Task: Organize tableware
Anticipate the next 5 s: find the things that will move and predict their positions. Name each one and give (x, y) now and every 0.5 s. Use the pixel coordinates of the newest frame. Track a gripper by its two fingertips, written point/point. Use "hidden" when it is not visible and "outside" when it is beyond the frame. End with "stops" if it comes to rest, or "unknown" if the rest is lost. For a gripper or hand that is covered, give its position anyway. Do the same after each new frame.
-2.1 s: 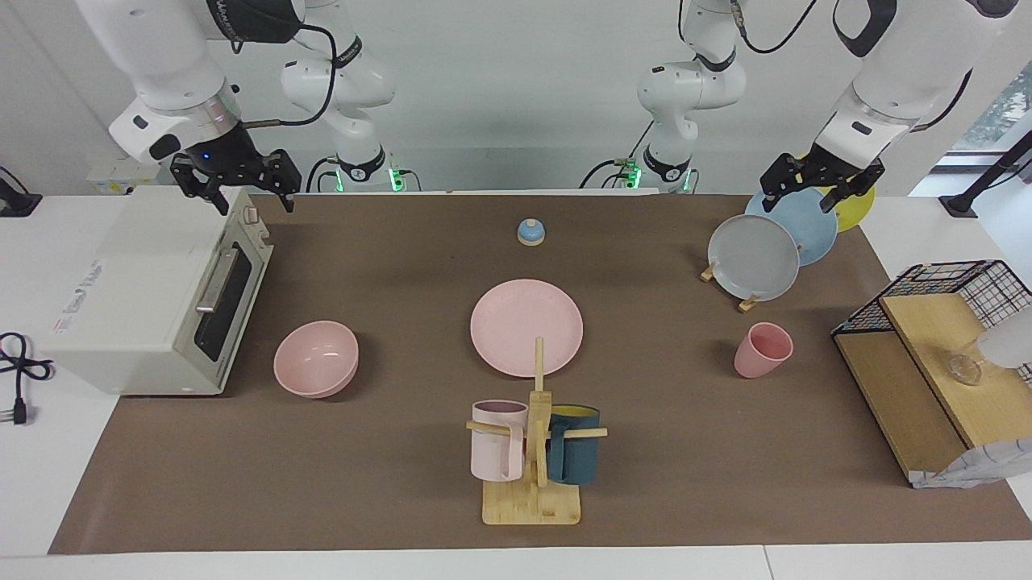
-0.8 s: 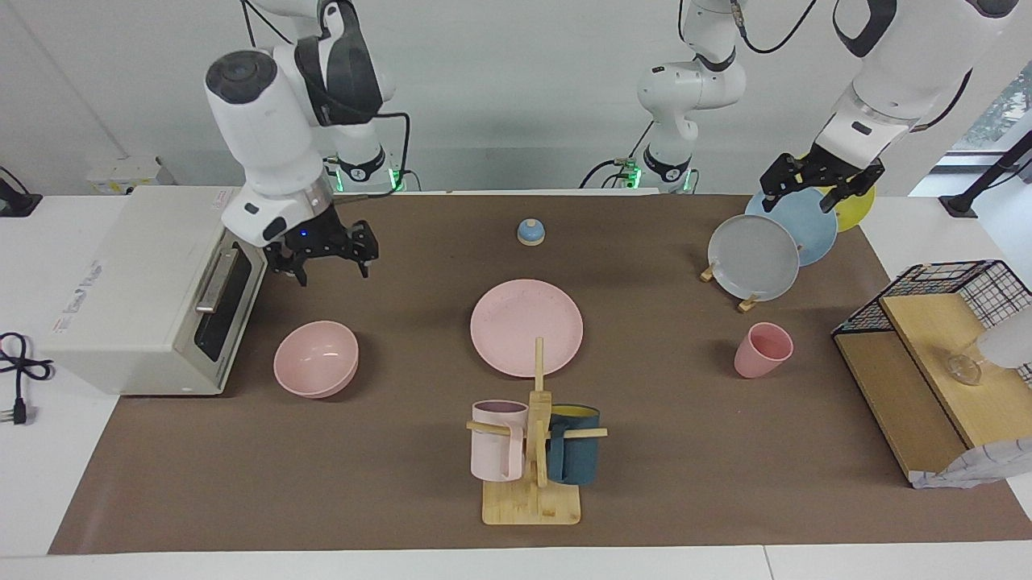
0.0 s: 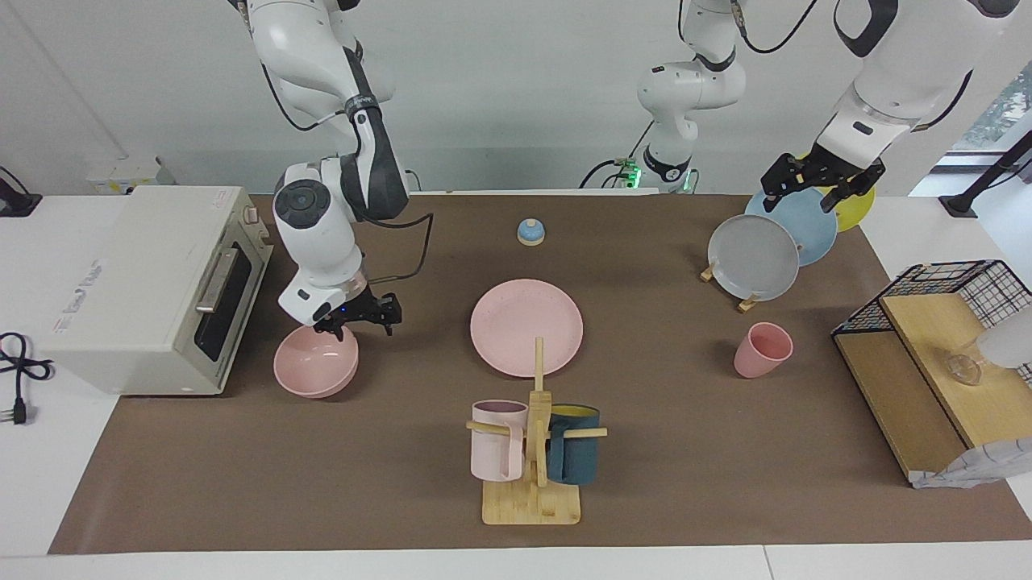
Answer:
pink bowl: (316, 359) (317, 362) (331, 353) (344, 344) (361, 334) (492, 293) (514, 312) (522, 311) stops
pink handleless cup: (763, 350) (763, 350) (763, 350) (763, 350) (763, 350) (763, 350) (763, 350) (772, 354) (780, 341) (730, 322) (649, 302)
robot's left gripper: (770, 209)/(824, 208) (772, 214)/(826, 213) (757, 291)/(807, 290) (741, 340)/(787, 339) (731, 348)/(775, 346) (730, 353)/(764, 351) (747, 353)/(750, 353) (755, 352)/(758, 352) (766, 332)/(769, 332) (743, 317)/(746, 316) (628, 295)/(630, 294)
robot's right gripper: (342, 337)/(388, 332) (350, 340)/(378, 337) (345, 341)/(365, 338) (347, 342)/(354, 341) (404, 321)/(406, 321) (533, 291)/(536, 291) (554, 311)/(557, 311) (557, 308)/(559, 307) (545, 306)/(564, 304) (418, 277)/(473, 277) (274, 221)/(334, 223)

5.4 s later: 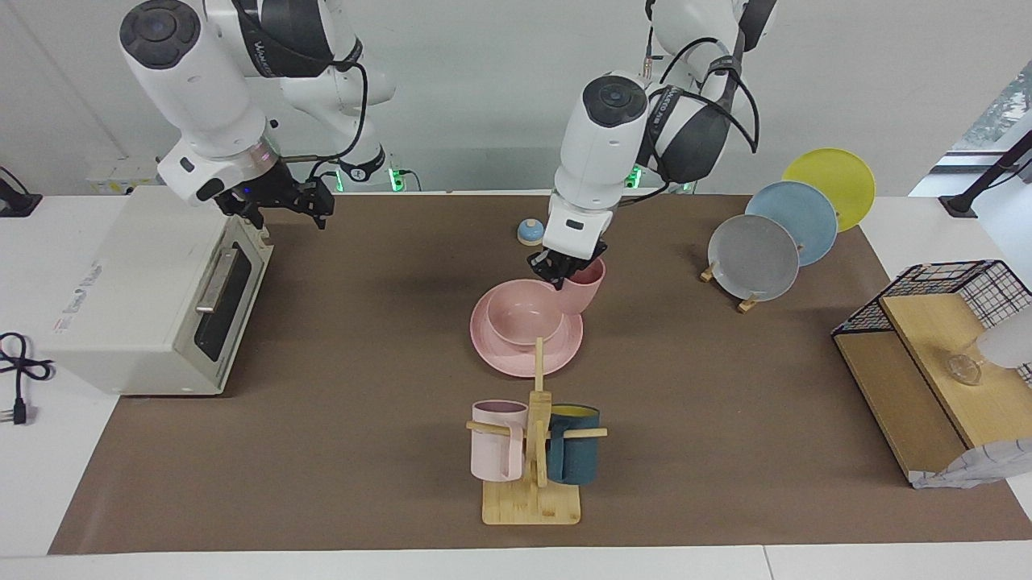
pink handleless cup: (580, 285) (542, 293) (537, 295) (531, 300) (524, 306) stops
robot's left gripper: (557, 289)/(560, 288) (520, 297)/(523, 296) (512, 306)/(514, 305) (509, 310)/(515, 308) (502, 312)/(539, 297) (563, 292)/(607, 276) (677, 285)/(725, 275) (766, 250)/(816, 247) (760, 227)/(812, 226) (747, 219)/(799, 218) (752, 225)/(804, 224)
robot's right gripper: (263, 224)/(320, 224) (254, 225)/(311, 225) (244, 232)/(300, 233) (224, 232)/(280, 235) (232, 231)/(288, 234) (235, 225)/(291, 228) stops

